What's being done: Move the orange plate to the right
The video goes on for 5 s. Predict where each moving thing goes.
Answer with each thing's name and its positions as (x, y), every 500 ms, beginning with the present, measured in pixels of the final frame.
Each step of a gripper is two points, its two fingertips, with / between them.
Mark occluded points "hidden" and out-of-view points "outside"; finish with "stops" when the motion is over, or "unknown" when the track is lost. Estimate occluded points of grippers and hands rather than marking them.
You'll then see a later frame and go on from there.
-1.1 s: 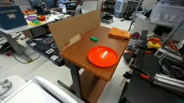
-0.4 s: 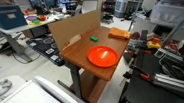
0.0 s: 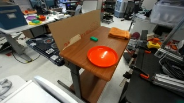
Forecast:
orange plate: (103, 56) (103, 56) (103, 56) (103, 56) (107, 59) (107, 55) (107, 45) (110, 38) (111, 43) stops
gripper: (137, 14)/(137, 11) (122, 32)/(119, 33) (118, 44)/(115, 48) (117, 51)/(114, 55) (115, 52)/(115, 53) (113, 50)/(113, 50) (114, 37)/(114, 37) (118, 33)/(118, 33) (118, 40)/(117, 40) (118, 39)/(116, 39) (122, 31)/(118, 31)

